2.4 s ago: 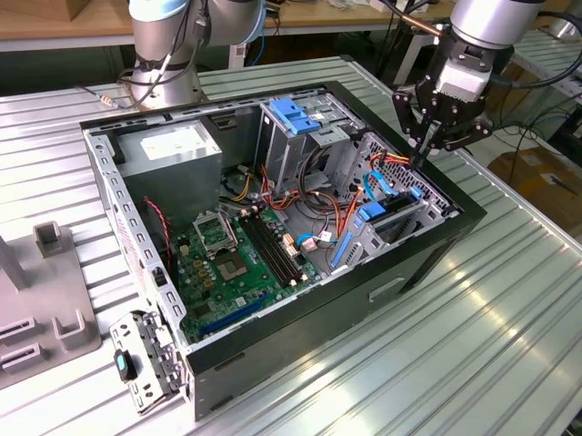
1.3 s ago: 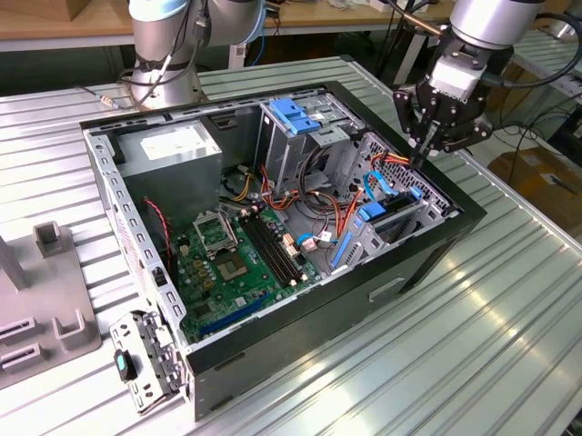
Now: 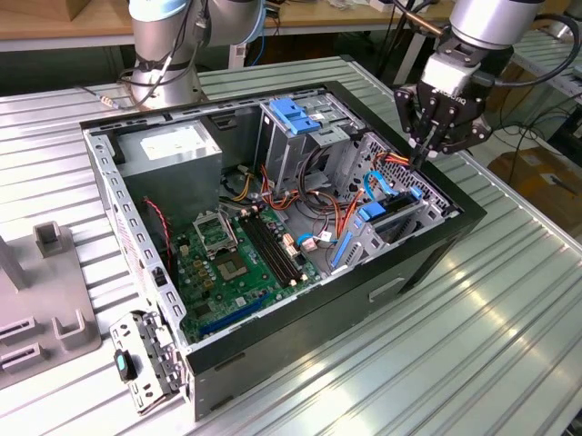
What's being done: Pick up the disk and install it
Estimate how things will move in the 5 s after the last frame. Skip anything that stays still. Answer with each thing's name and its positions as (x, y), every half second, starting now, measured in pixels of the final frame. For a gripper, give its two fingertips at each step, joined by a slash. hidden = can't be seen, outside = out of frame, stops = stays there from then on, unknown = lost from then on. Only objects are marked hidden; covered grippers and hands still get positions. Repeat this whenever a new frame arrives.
black SATA power connector with colored wires: (411, 165) (410, 167) (410, 168) (409, 169) (405, 171) (403, 175) (402, 179) stops
gripper: (417, 160)/(421, 162) (417, 160)/(421, 163) (417, 162)/(421, 164) (417, 163)/(420, 166) (410, 165)/(413, 168) (408, 169)/(411, 172) (409, 173)/(412, 176) stops

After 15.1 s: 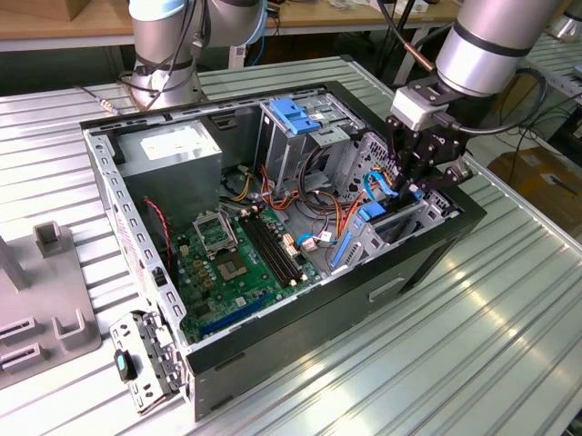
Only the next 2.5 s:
gripper: (401, 190)/(404, 193) (398, 187)/(408, 197) (401, 182)/(411, 192) (405, 175)/(415, 185) (409, 169)/(419, 179) (409, 169)/(419, 178)

